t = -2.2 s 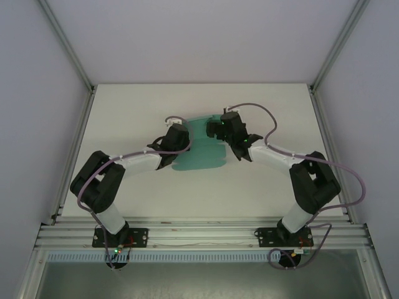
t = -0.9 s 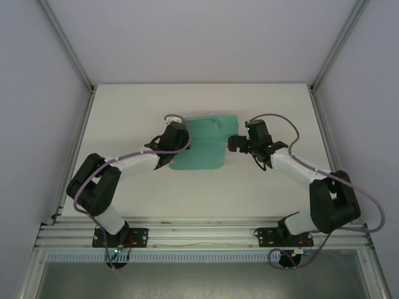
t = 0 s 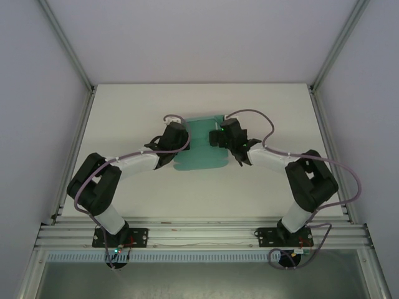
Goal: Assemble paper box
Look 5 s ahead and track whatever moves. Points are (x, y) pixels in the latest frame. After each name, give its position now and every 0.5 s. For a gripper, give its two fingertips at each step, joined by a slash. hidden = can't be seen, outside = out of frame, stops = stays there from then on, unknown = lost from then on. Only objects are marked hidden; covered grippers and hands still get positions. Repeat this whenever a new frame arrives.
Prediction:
robot's right gripper: (211, 137)/(231, 131) (226, 132)/(245, 124) (230, 139)/(234, 136) (231, 136)/(231, 136) (225, 133)/(225, 133) (221, 136)/(225, 135) (244, 126)/(262, 124) (234, 133)/(246, 133) (220, 133)/(226, 132) (218, 136)/(224, 134) (217, 143)/(222, 139)

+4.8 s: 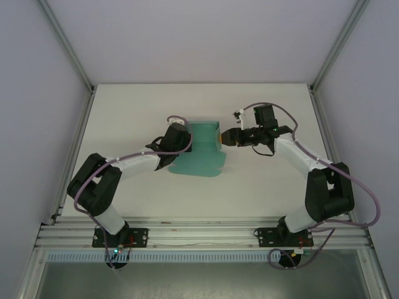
teal paper box: (199, 148) (199, 148) (203, 146) (203, 144) (206, 143) (208, 143) stops
robot's left gripper: (188, 136)/(189, 136) (189, 137)/(190, 137) (187, 141)/(188, 141) (186, 142)/(187, 143) (186, 141)/(187, 141) (190, 141)/(191, 141) (191, 140)/(192, 140) (195, 142)/(196, 142) (196, 141)/(197, 142) (194, 140)/(195, 140) (193, 140)/(194, 140)
robot's right gripper: (218, 141)/(222, 138) (210, 142)/(216, 138) (208, 138)/(214, 136) (206, 137)/(210, 134) (210, 134)/(212, 133) (214, 134)/(218, 133) (216, 133)/(217, 133) (223, 135)/(224, 135) (222, 136)/(230, 135) (218, 133)/(226, 131) (214, 130)/(221, 131)

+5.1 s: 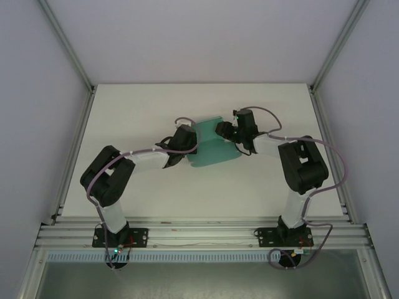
robot's right gripper: (214, 129)/(220, 130) (216, 134)/(219, 134) (219, 133)/(220, 133) (228, 134)/(229, 133) (222, 136)/(232, 134) (218, 137)/(228, 135) (218, 139)/(222, 138) (223, 135)/(224, 135) (227, 133)/(228, 132) (225, 136)/(231, 135) (212, 125)/(232, 121)

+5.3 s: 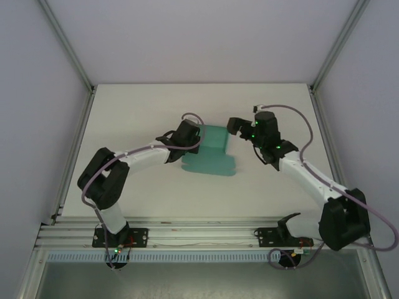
teal paper box: (210, 150) (208, 156) (206, 163) (207, 162) (207, 152) (208, 145) (212, 145) (218, 145) (223, 144) (224, 142) (225, 141)
robot's left gripper: (195, 139)/(196, 139) (197, 164)/(197, 164) (198, 156)/(198, 156) (200, 151)/(201, 152) (199, 134)/(200, 135) (193, 129)/(194, 129) (194, 131)/(196, 131) (198, 133)/(199, 133) (203, 136)/(204, 136) stops
robot's right gripper: (228, 124)/(249, 123) (243, 139)/(264, 141) (245, 145)/(266, 147) (246, 146)/(267, 149) (242, 146)/(262, 147) (231, 142)/(244, 139) (222, 135)/(229, 132) (223, 132)/(225, 132) (230, 134)/(231, 134) stops

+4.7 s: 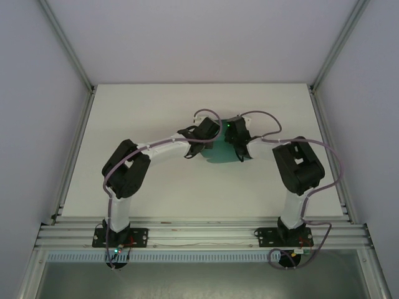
teal paper box: (224, 141) (225, 141) (226, 141) (221, 145) (217, 147) (216, 148) (215, 149) (215, 147) (219, 148) (223, 145) (221, 141)
robot's right gripper: (228, 132)/(232, 133) (231, 133)/(232, 133) (234, 133)/(235, 134) (224, 132)/(236, 132) (226, 132)/(241, 131) (240, 135)/(255, 135) (229, 140)/(239, 139) (221, 137)/(228, 136) (223, 137)/(227, 136) (231, 133)/(232, 133) (228, 130)/(231, 130)

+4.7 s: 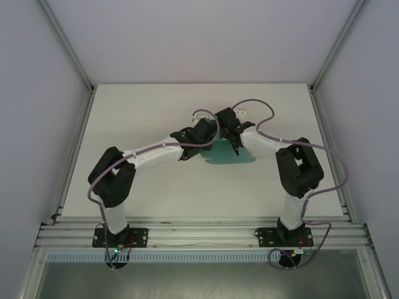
teal paper box: (224, 143) (219, 140) (213, 144) (208, 155) (205, 170) (205, 164) (207, 162) (207, 162) (206, 163) (205, 164) (208, 159)
robot's left gripper: (203, 135)/(204, 136) (199, 134)/(200, 134) (199, 133)/(200, 133) (196, 149)/(197, 150) (200, 159)/(201, 160) (199, 153)/(199, 154) (201, 137)/(209, 155) (189, 117)/(209, 132) (181, 148)/(200, 153) (200, 145)/(200, 146) (208, 141)/(208, 142)
robot's right gripper: (232, 132)/(232, 132) (222, 128)/(229, 128) (216, 126)/(234, 122) (257, 127)/(280, 132) (255, 139)/(278, 142) (257, 140)/(280, 144) (255, 143)/(278, 145) (242, 139)/(263, 136) (239, 131)/(260, 130) (235, 139)/(253, 135) (225, 151)/(234, 149)

